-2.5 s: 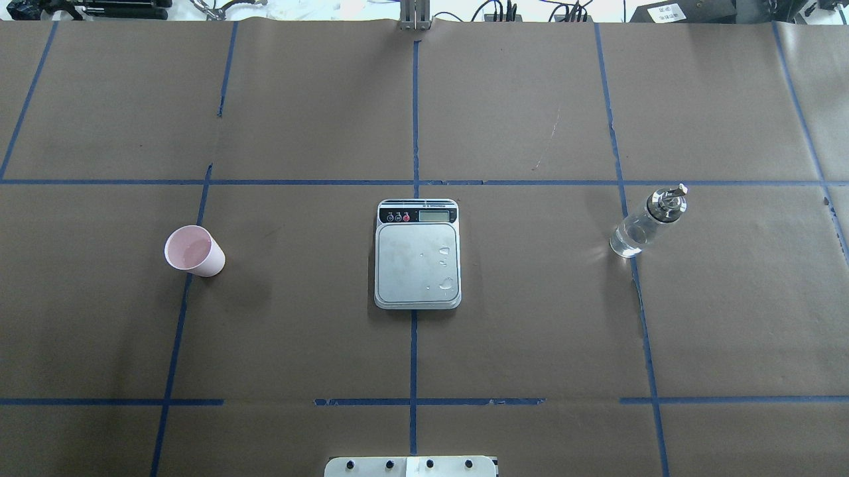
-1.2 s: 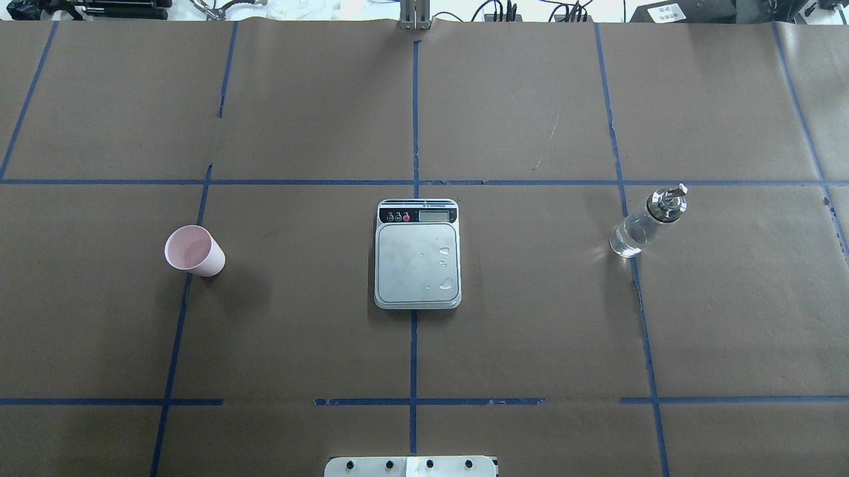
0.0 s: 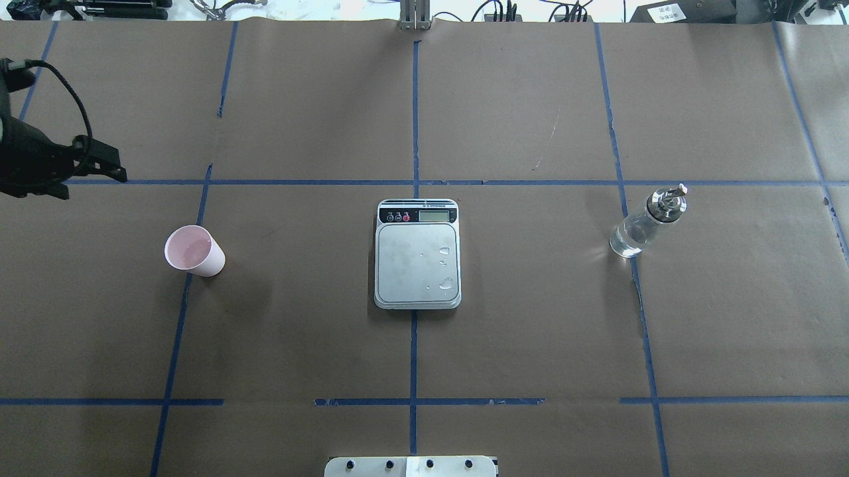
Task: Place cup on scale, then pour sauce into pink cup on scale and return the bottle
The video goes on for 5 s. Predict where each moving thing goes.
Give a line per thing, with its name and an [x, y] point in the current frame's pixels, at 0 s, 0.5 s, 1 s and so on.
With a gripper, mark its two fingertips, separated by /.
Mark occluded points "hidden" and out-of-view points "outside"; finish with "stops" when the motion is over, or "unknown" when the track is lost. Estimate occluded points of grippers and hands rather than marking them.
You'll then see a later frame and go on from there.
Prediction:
pink cup: [195, 250] [195, 250] [195, 250] [195, 250] [195, 250] [195, 250] [195, 250] [222, 242] [281, 222] [349, 226] [404, 243]
robot's left gripper: [66, 190]/[120, 175] [108, 227]/[161, 215] [127, 241]/[180, 231] [139, 250]/[191, 242] [143, 259]/[195, 251] [150, 261]/[194, 255] [175, 259]/[180, 258] [172, 249]/[173, 249] [235, 217]/[237, 217] [336, 241]/[338, 241] [385, 254]/[387, 253]

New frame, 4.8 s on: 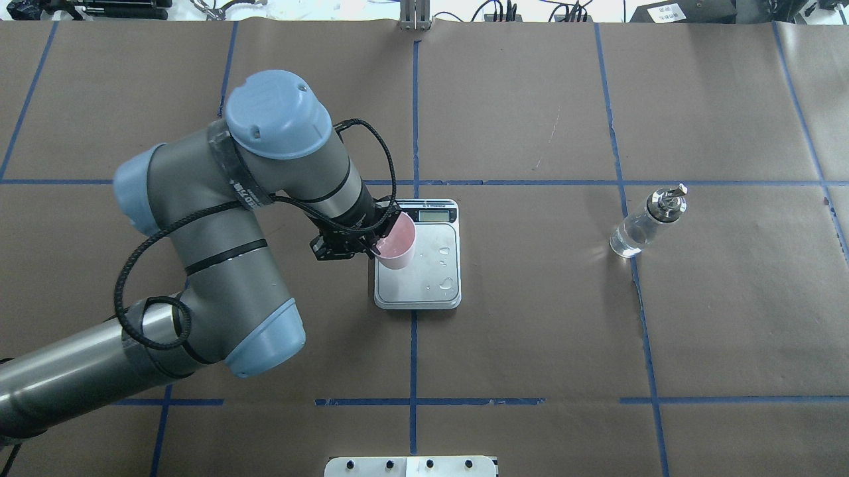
pink cup: [393, 241] [416, 246] stops
robot's left gripper: [370, 252]/[371, 251] [397, 259]/[398, 258] [400, 262]/[401, 261] [398, 262]/[400, 261] [393, 264]/[408, 255] [367, 265]/[411, 240] [311, 250]/[368, 226] [240, 213]/[301, 195] [182, 185]/[245, 173] [149, 182]/[213, 177] [59, 157]/[124, 165]
robot's right gripper: outside outside outside outside outside outside [844, 137]/outside [761, 177]/[824, 184] [700, 242]/[768, 248] [677, 257]/[736, 258] [657, 262]/[713, 258]

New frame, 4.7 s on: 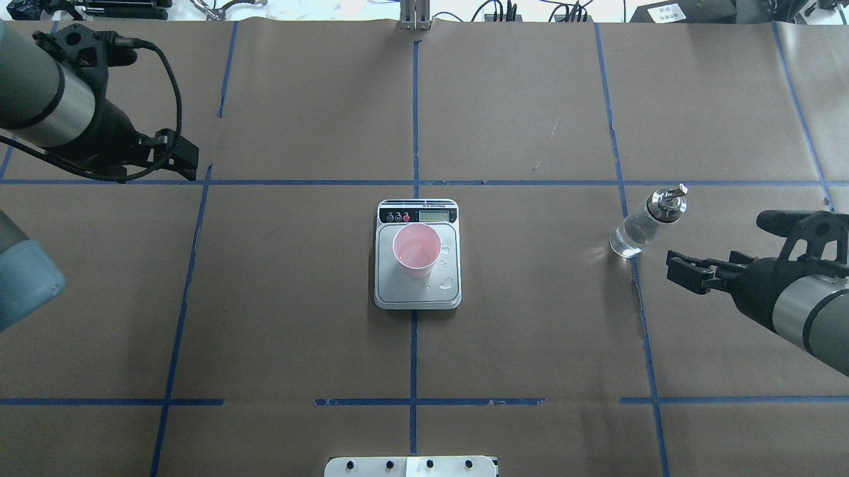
clear glass bottle with metal spout: [647, 223] [647, 223] [647, 223] [647, 223] [647, 223] [647, 223] [647, 223] [644, 214] [635, 192] [621, 165] [594, 155]
robot's left gripper: [127, 176]/[190, 174] [29, 146]/[94, 160] outside/[60, 144] outside/[30, 126] outside/[27, 121] outside/[25, 117] outside/[23, 115] outside/[22, 114] outside/[21, 112] outside/[16, 108] outside
robot's right gripper: [668, 257]/[726, 257] [653, 263]/[709, 258] [635, 261]/[688, 256] [631, 258]/[684, 249] [624, 240]/[676, 231] [618, 230]/[670, 222] [619, 224]/[670, 216] [616, 216]/[653, 210] [616, 188]/[652, 180] [601, 165]/[641, 151] [542, 162]/[580, 144]

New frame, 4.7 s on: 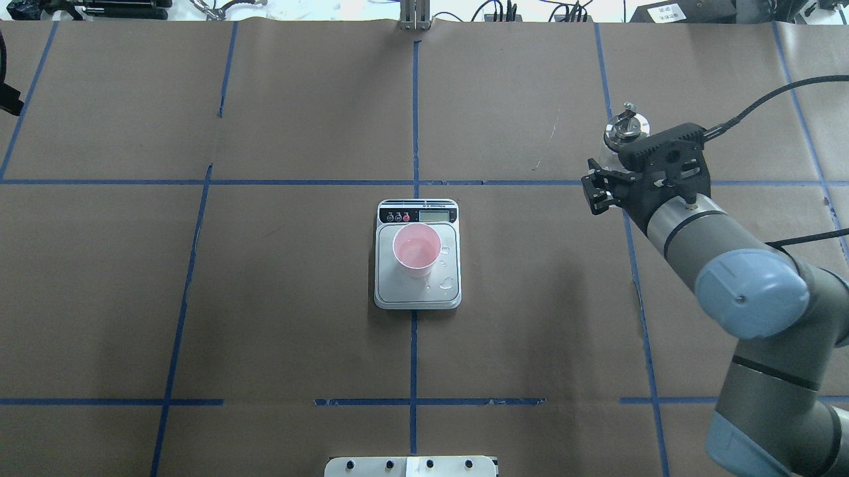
clear glass bottle with metal spout: [617, 156] [584, 155] [551, 153] [525, 158] [523, 175] stops
robot's left gripper: outside/[16, 108] outside outside outside outside stops
robot's right gripper: [590, 163]/[630, 148] [527, 162]/[565, 143] [514, 155]/[549, 132] [512, 164]/[544, 139] [513, 177]/[540, 152] [507, 185]/[527, 161] [506, 182]/[518, 158] [510, 178]/[518, 154] stops

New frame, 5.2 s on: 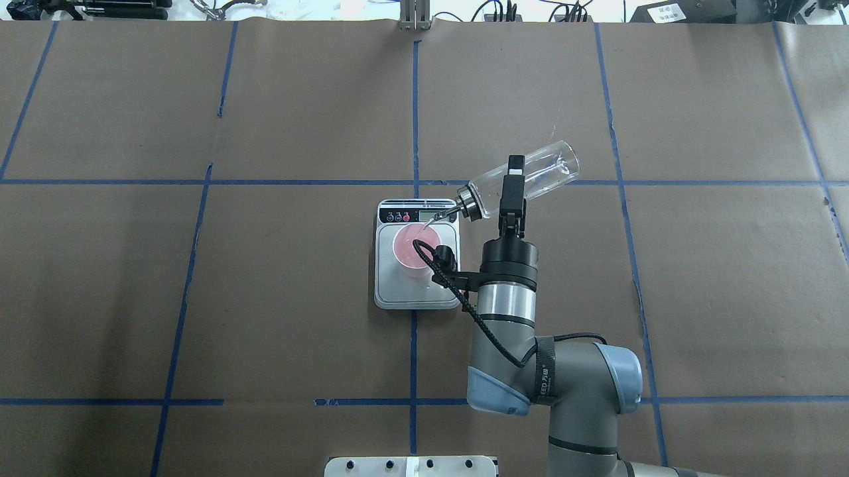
clear glass bottle with metal spout: [519, 178] [519, 180] [519, 186] [515, 191] [509, 195] [503, 198] [497, 197] [527, 183] [575, 170] [620, 164] [635, 172]
robot's right gripper: [517, 178]/[517, 157] [517, 179]/[518, 159] [518, 184]/[519, 164] [511, 191]/[515, 171] [508, 194]/[513, 174] [500, 195]/[512, 172] [483, 195]/[514, 174] [501, 178]/[540, 162] [557, 165]/[598, 159] [598, 164]/[638, 165] [610, 168]/[648, 174]

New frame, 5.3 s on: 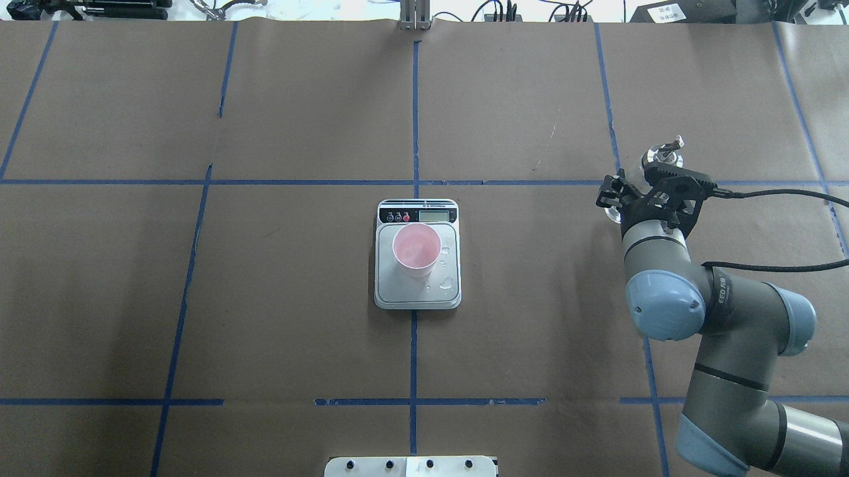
clear glass bottle with metal spout: [642, 184] [643, 193] [646, 210] [649, 216] [651, 218] [653, 220] [652, 222] stops
robot's right gripper: [620, 175]/[656, 184] [621, 182]/[656, 192] [625, 200]/[660, 209] [627, 206]/[663, 215] [630, 210]/[666, 219] [631, 211]/[667, 221] [631, 214]/[667, 223] stops

